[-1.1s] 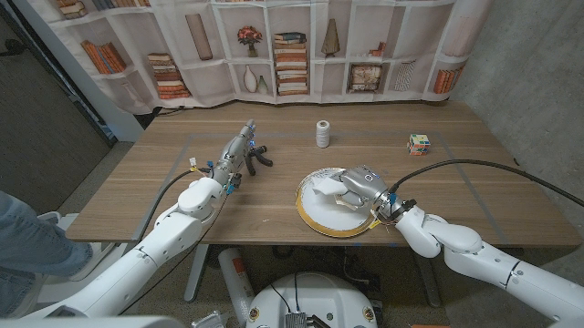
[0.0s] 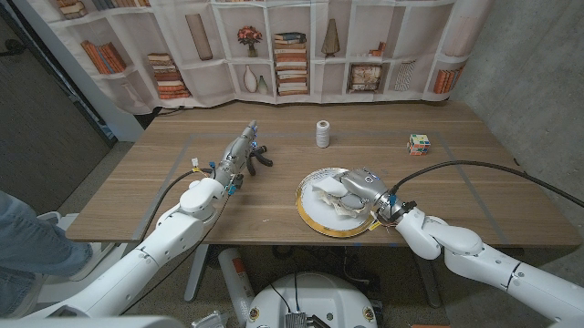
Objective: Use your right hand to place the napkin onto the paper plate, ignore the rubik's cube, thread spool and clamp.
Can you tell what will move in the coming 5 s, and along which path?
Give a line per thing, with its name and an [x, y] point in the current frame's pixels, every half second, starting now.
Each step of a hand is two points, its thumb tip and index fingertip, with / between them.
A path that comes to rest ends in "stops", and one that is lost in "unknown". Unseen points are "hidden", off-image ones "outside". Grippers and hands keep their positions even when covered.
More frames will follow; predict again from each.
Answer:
right robot hand: [336, 200]/[332, 179] [334, 200]/[331, 179] [332, 201]/[330, 177] [330, 201]/[330, 175] [328, 201]/[329, 172] [327, 201]/[328, 170] [326, 201]/[327, 168] [325, 201]/[326, 167] [324, 200]/[325, 165] [323, 199]/[324, 164] [322, 194]/[324, 159]

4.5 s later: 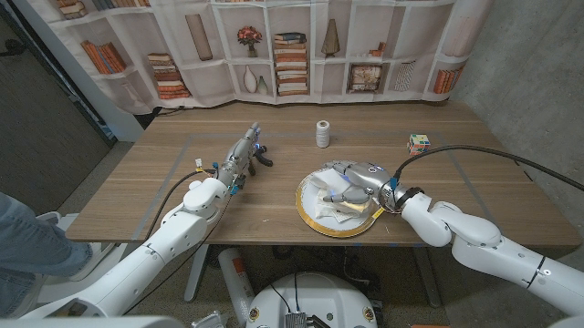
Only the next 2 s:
right robot hand: [323, 199]/[324, 164] [322, 194]/[324, 159] [322, 190]/[324, 155] [321, 185]/[324, 150] [322, 180]/[325, 144]

